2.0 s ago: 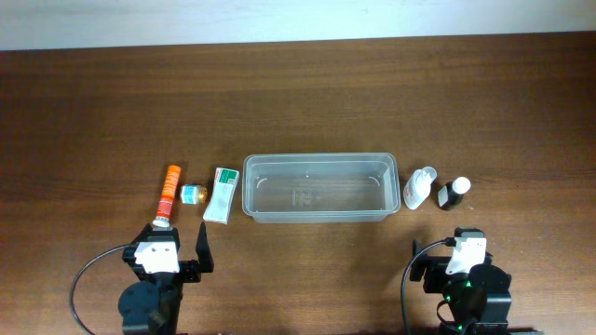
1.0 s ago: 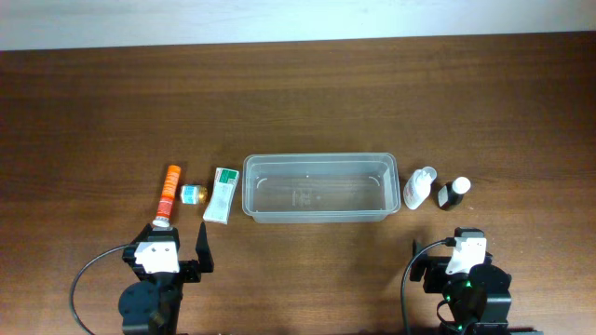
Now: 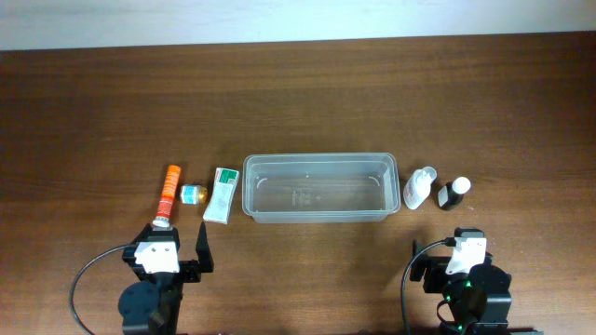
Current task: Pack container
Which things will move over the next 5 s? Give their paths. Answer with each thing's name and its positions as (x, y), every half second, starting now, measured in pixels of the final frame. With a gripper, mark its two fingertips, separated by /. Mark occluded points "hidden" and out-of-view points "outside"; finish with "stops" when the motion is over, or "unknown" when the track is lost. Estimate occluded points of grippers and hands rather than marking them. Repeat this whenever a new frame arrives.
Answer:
orange tube with white cap: (168, 195) (168, 195) (168, 195) (168, 195) (168, 195) (168, 195) (161, 195) (154, 195) (175, 130) (315, 164) (337, 189)
robot's left gripper: (152, 227)/(201, 225) (152, 226)/(201, 225) (147, 219)/(199, 218) (109, 178)/(162, 167) (124, 171)/(165, 169) (143, 184)/(177, 187) (142, 189)/(170, 192) (153, 194)/(162, 195) (174, 130)/(184, 133) (311, 160)/(316, 170) (340, 181)/(341, 191)

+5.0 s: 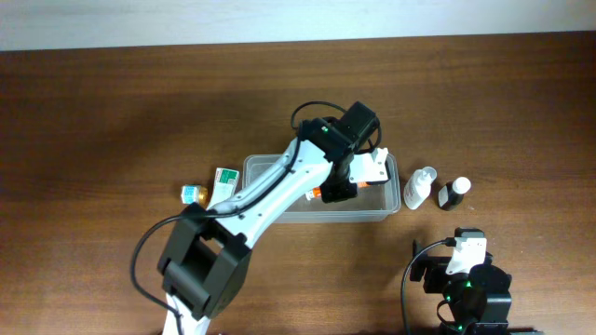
orange tube with white cap: (337, 189) (346, 190) hidden (344, 178) stops
small jar with gold lid: (194, 195) (194, 195) (194, 195) hidden (194, 195) (194, 195) (190, 195) (187, 197) (238, 185) (289, 172) hidden
robot's left gripper: (340, 181)/(341, 191) (348, 173)/(349, 188) (338, 179)/(340, 200) (278, 116)/(301, 160) (139, 146)/(182, 150) (171, 191)/(204, 192) (180, 194)/(204, 195) (181, 196)/(201, 197) (223, 135)/(245, 142) (281, 168)/(302, 172) (279, 174)/(300, 174)

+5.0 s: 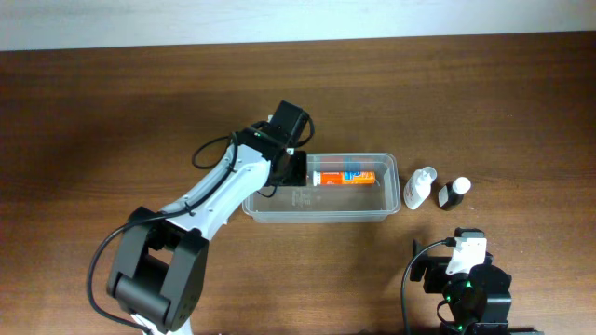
white and green box: hidden (222, 195) (222, 195) hidden (222, 195) (222, 195) (219, 195) (218, 195) (213, 185) (242, 167) (308, 174)
robot's left gripper: (279, 174)/(300, 174) (287, 181)/(308, 182) (285, 183)/(313, 184) (256, 157)/(298, 159) (183, 179)/(228, 183) (202, 190)/(240, 196) (200, 192)/(232, 196) (204, 192)/(230, 195) (207, 200)/(223, 202) (228, 146)/(241, 155) (299, 157)/(306, 178)

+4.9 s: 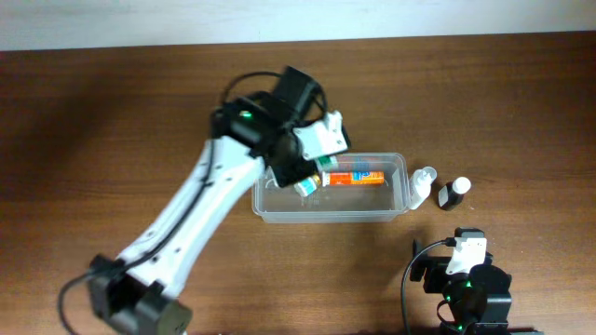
white and green box: (305, 166) (316, 207) stops
robot's left gripper: (297, 153)/(304, 174) (298, 170)/(303, 185) (319, 178)/(323, 195) (257, 133)/(283, 161) (98, 157)/(163, 158) (94, 161)/(160, 160) stops
robot's right gripper: (415, 242)/(461, 243) (415, 242)/(461, 243) (415, 242)/(461, 243) (415, 242)/(461, 243) (410, 230)/(455, 227) (402, 220)/(442, 206) (419, 172)/(467, 170) (412, 165)/(448, 175) (415, 175)/(443, 183) (414, 173)/(434, 178) (413, 176)/(430, 180)

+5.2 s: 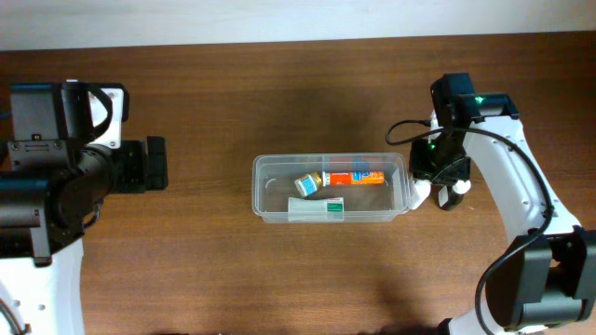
white bottle with clear cap: (419, 188) (416, 183) (414, 177) (407, 178) (388, 195) stops
dark bottle with white cap: (453, 194) (453, 194) (453, 194) (453, 194) (453, 194) (453, 194) (453, 194) (453, 194) (453, 194) (457, 197) (468, 172)
robot's right gripper: (416, 178)/(429, 180) (425, 184)/(429, 185) (454, 165)/(459, 166) (402, 175)/(407, 175) (388, 193)/(393, 194) (388, 182)/(408, 183) (445, 145)/(473, 153) (448, 177)/(468, 184) (448, 192)/(466, 198) (454, 197)/(462, 199) (461, 164)/(470, 167)

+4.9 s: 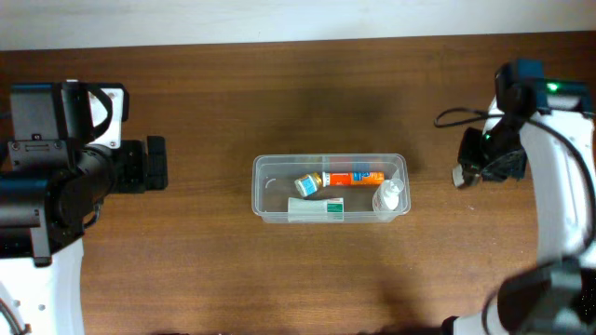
dark bottle with white cap: (468, 172) hidden (370, 179) (371, 194) (364, 196) stops
robot's right gripper: (465, 172)/(474, 175) (406, 166)/(415, 167) (367, 181)/(375, 183) (367, 197)/(375, 199) (362, 198)/(370, 200) (354, 192)/(378, 196) (359, 138)/(413, 136) (413, 122)/(477, 123) (506, 164)/(583, 171) (427, 232)/(477, 231) (410, 249)/(455, 247)

